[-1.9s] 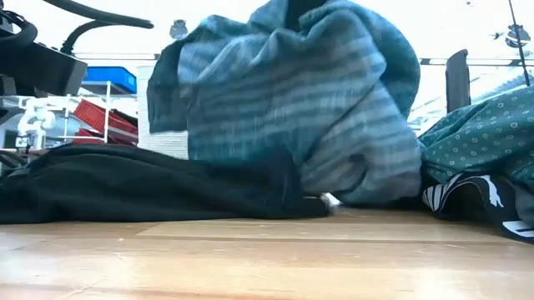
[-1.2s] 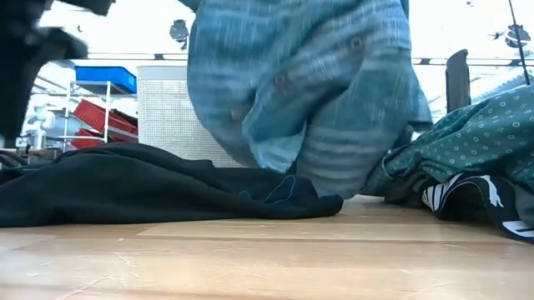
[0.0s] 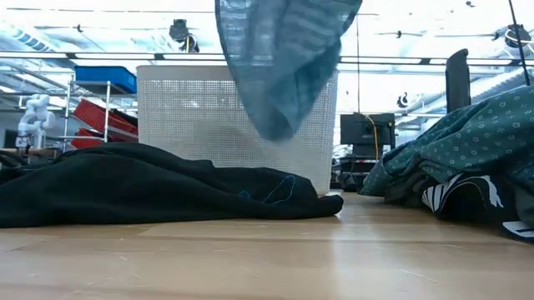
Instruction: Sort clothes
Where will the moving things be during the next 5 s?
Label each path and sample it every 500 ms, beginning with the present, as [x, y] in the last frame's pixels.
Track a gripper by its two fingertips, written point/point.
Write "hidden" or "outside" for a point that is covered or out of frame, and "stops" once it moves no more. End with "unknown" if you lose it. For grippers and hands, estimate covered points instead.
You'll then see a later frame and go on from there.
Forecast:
blue striped shirt: [285, 13] [263, 31] [240, 50] [217, 68] [241, 113] [252, 131] [256, 138] stops
right gripper: outside outside outside [227, 15]/[230, 23] [254, 77]/[261, 83] [261, 104]/[278, 108] [269, 101]/[297, 104] [296, 72]/[320, 72] [323, 42]/[343, 41] [339, 25]/[357, 22] outside

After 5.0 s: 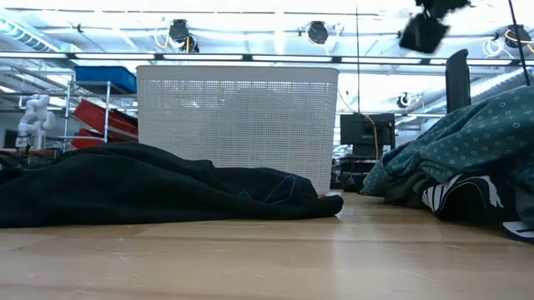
green patterned shirt: [471, 142] [471, 142] [470, 142] [436, 125] [354, 86] [338, 82] [367, 102] [395, 121] [400, 128] stops
black underwear with logo waistband: [484, 206] [484, 206] [484, 206] [429, 202] [292, 192] [241, 187] [247, 185] [253, 184] stops
left gripper: outside outside outside outside outside outside outside [369, 42]/[378, 31] [374, 46]/[384, 36] [380, 52]/[390, 42] [379, 52]/[391, 39]
right gripper: outside outside [434, 146]/[446, 148] [431, 131]/[442, 132] outside outside outside outside outside outside outside

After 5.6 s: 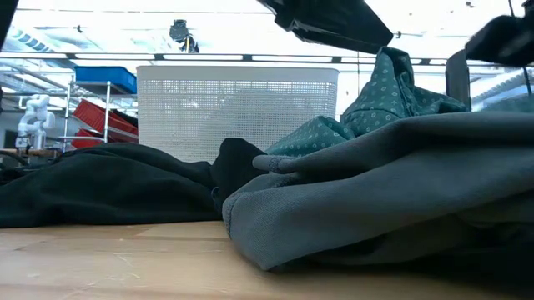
green patterned shirt: [400, 131] [426, 104] [430, 83] [429, 79] [425, 79] [421, 79] [419, 79] [419, 79] [390, 67] [316, 52] [253, 41]
left gripper: [377, 53]/[392, 37] [376, 54]/[392, 37] [353, 78]/[365, 68] [340, 52]/[346, 47] [367, 19]/[341, 35] [377, 24]/[345, 41] [383, 42]/[350, 52] [372, 49]/[357, 54] outside outside outside
right gripper: [522, 112]/[532, 112] [463, 29]/[476, 29] outside outside outside outside outside outside outside outside outside

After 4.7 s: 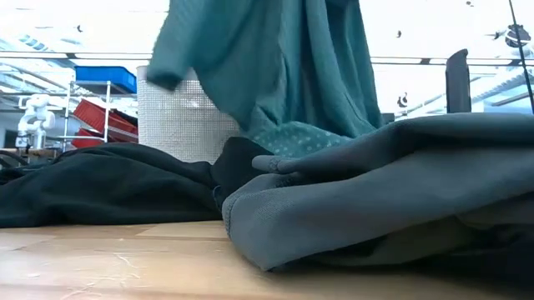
green patterned shirt: [279, 46] [236, 37] [246, 44] [261, 49] [270, 48] [247, 80] [249, 115] [255, 131] [245, 143] [232, 156] [229, 158]
left gripper: outside outside outside outside outside outside [192, 36]/[199, 31] [174, 71]/[185, 45] [157, 87]/[170, 50] [163, 39]/[169, 24] outside
right gripper: outside outside outside outside outside outside [459, 70]/[456, 62] [494, 75]/[472, 66] [514, 80]/[474, 81] [475, 83]/[437, 107] [441, 127]/[403, 129]

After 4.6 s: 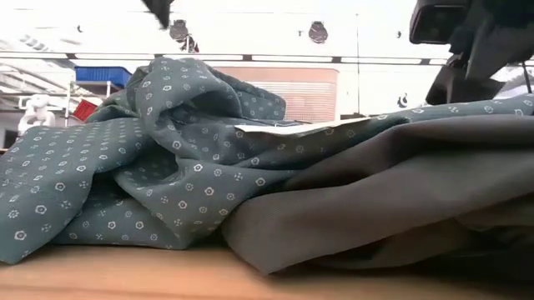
green patterned shirt: [229, 158] [229, 158] [231, 158] [273, 162] [303, 152] [320, 150] [316, 155] [315, 156] [317, 162] [320, 152] [319, 114]
gray trousers: [405, 199] [405, 199] [405, 199] [448, 195] [460, 196] [468, 197] [470, 198] [471, 199] [471, 199] [476, 201] [476, 202]
right gripper: [467, 83]/[430, 112] [434, 137]/[396, 133] [413, 158]/[400, 157] [419, 136]/[410, 132] [388, 78]/[379, 72] [330, 74]/[322, 65] [257, 117]/[267, 113] [229, 133]/[269, 131] [227, 179]/[248, 171] [259, 143]/[265, 137] outside

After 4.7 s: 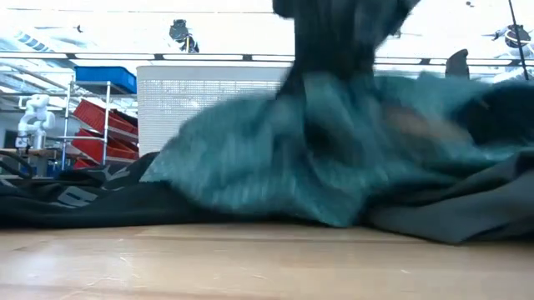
green patterned shirt: [321, 143] [317, 95] [314, 47] [293, 25] [269, 9] [251, 18] [241, 63] [235, 101] [243, 114] [249, 119] [249, 119]
gray trousers: [480, 202] [474, 202] [468, 202] stops
left gripper: outside outside outside outside outside [249, 93]/[258, 76] [252, 102]/[261, 84] [253, 109]/[263, 90] [253, 110]/[263, 90] [256, 112]/[266, 94] [255, 113]/[265, 95]
right gripper: [279, 108]/[284, 104] outside outside outside outside outside outside [218, 62]/[223, 70] [227, 92]/[239, 97] [229, 100]/[255, 107] outside

